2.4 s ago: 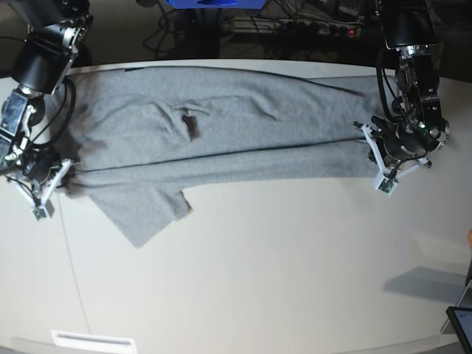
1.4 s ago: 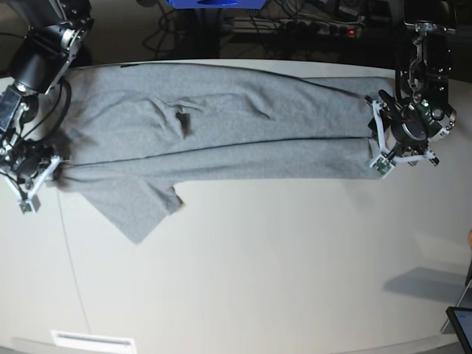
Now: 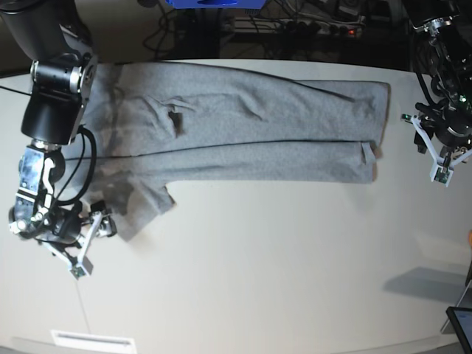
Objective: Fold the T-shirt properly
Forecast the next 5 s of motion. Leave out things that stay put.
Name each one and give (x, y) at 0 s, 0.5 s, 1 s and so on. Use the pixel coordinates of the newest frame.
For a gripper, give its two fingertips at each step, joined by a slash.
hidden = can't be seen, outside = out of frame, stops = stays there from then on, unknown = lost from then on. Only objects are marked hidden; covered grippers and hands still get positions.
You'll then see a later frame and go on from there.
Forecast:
robot's left gripper: (436, 150)/(419, 143) (437, 150)/(419, 143) (436, 151)/(418, 144) (436, 152)/(418, 145) (433, 151)/(415, 144) (433, 151)/(415, 145) (430, 148)/(413, 143) (431, 149)/(414, 143) (432, 149)/(415, 143) (431, 149)/(415, 143) (418, 151)/(401, 143)
robot's right gripper: (109, 232)/(83, 241) (135, 237)/(111, 241) (135, 231)/(112, 233) (134, 227)/(119, 228) (125, 221)/(124, 221) (106, 200)/(105, 201) (97, 180)/(96, 181) (96, 153)/(95, 153) (95, 135)/(93, 136) (104, 126)/(103, 127) (75, 115)/(74, 115)

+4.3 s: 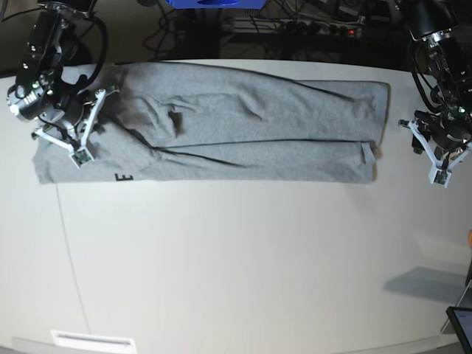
robot's left gripper: (432, 149)/(415, 143) (431, 149)/(414, 143) (418, 155)/(401, 148) (419, 167)/(403, 160) (408, 197)/(390, 192) (370, 184)/(369, 184) (360, 175)/(360, 175) (359, 163)/(359, 163) (359, 135)/(358, 135) (369, 157)/(368, 157) (344, 160)/(344, 160)
robot's right gripper: (95, 126)/(94, 126) (85, 122)/(84, 122) (77, 108)/(76, 109) (92, 103)/(78, 105) (73, 100)/(55, 95) (29, 125)/(13, 117) (27, 129)/(12, 121) (27, 127)/(12, 119) (27, 127)/(12, 119) (38, 129)/(22, 122) (40, 128)/(24, 120)

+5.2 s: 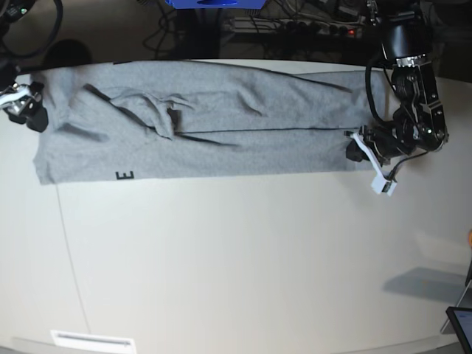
grey T-shirt: (206, 121) (206, 121) (208, 118) (208, 118) (208, 118) (208, 119) (205, 145) (200, 151) stops
robot's left gripper: (346, 153)/(346, 153) (350, 144)/(350, 144) (364, 127)/(363, 126) (353, 130)/(350, 128) (343, 134)/(328, 127) (337, 117)/(323, 113) (338, 154)/(324, 149) (347, 166)/(332, 161) (380, 163)/(362, 160) (434, 158)/(407, 165) (406, 157)/(386, 163)
robot's right gripper: (40, 128)/(24, 121) (41, 128)/(25, 121) (40, 128)/(25, 121) (66, 130)/(46, 132) (110, 112)/(84, 122) (115, 116)/(90, 124) (113, 139)/(90, 147) (96, 146)/(71, 155) (90, 158)/(64, 167) (89, 153)/(62, 161) (90, 147)/(64, 155)

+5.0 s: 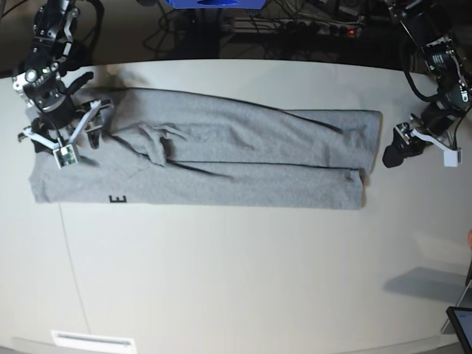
grey T-shirt: (200, 151) (200, 151) (200, 151) (199, 151) (199, 149) (198, 147) (181, 146) (172, 146) (164, 145) (155, 145) (154, 145)
robot's left gripper: (406, 157)/(386, 163) (376, 162)/(357, 168) (363, 171)/(347, 178) (350, 169)/(342, 172) (347, 165)/(346, 165) (344, 169)/(342, 170) (300, 172)/(298, 172) (247, 169)/(245, 169) (221, 164)/(219, 164) (205, 169)/(202, 169) (189, 164)/(186, 164)

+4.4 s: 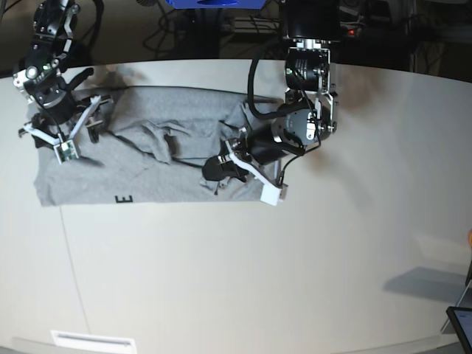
robot's left gripper: (205, 171)/(203, 171) (195, 164)/(192, 164) (188, 177)/(174, 179) (232, 199)/(214, 192) (345, 174)/(343, 174) (378, 147)/(376, 147) (394, 141)/(392, 141) (391, 135)/(390, 135) (391, 131)/(389, 131) (370, 156)/(369, 156) (371, 150)/(370, 150)
robot's right gripper: (91, 141)/(65, 149) (91, 142)/(65, 149) (91, 141)/(65, 149) (101, 136)/(76, 148) (158, 128)/(136, 146) (209, 148)/(209, 148) (247, 173)/(247, 173) (236, 167)/(235, 167) (201, 160)/(201, 160) (205, 160)/(195, 172) (211, 148)/(191, 172)

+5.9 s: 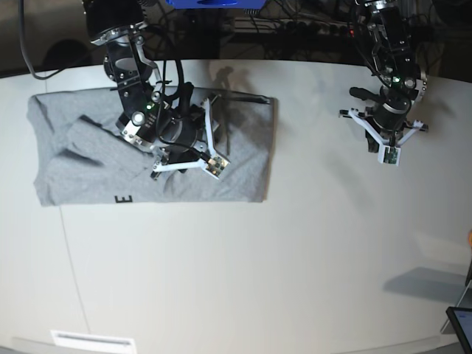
robot's right gripper: (210, 143)/(199, 156) (205, 149)/(203, 152) (197, 151)/(196, 153) (173, 147)/(172, 149) (172, 134)/(171, 135) (172, 143)/(171, 144) (170, 139)/(165, 144) (155, 150)/(137, 161) (201, 152)/(186, 169) (211, 159)/(211, 159) (195, 142)/(195, 142)

